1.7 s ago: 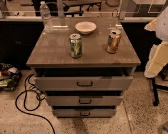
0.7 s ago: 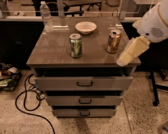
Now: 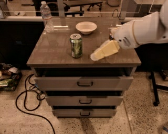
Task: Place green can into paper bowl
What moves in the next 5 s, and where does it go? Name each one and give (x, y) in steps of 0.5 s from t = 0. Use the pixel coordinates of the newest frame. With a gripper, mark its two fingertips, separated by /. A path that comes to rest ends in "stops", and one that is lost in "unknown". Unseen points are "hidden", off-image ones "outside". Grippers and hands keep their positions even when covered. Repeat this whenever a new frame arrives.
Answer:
green can: (76, 46) (76, 46) (76, 46) (76, 46) (76, 46) (76, 46) (75, 46) (74, 46) (73, 46) (75, 44) (78, 37)
robot gripper: (92, 58)/(111, 30) (83, 51)/(105, 26) (77, 50)/(101, 27) (73, 51)/(97, 30) (69, 53)/(93, 33) (65, 51)/(85, 34) (66, 48)/(80, 36) (67, 46)/(77, 37) (66, 46)/(76, 38) (68, 44)/(77, 35) (72, 37)/(82, 29)

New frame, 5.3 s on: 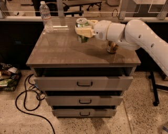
green can: (82, 30) (90, 22) (94, 14) (92, 12) (91, 10) (90, 8) (90, 7) (89, 9) (90, 10) (92, 11) (91, 14)
robot gripper: (76, 30)/(86, 21) (84, 21)/(93, 12) (87, 13)/(98, 4) (87, 11)/(96, 2) (86, 8)/(95, 1) (85, 6)/(94, 0) (84, 4)/(94, 0) (83, 6)/(92, 1) (84, 8)/(93, 3) (87, 9)/(95, 4) (86, 11)/(94, 7)

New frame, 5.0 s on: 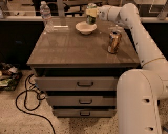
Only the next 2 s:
green can: (91, 14) (89, 17) (88, 20) (87, 20) (86, 21)
robot gripper: (86, 11)/(94, 7) (84, 14)/(92, 11) (83, 16)/(91, 13) (82, 17)/(90, 14) (81, 18)/(89, 14)

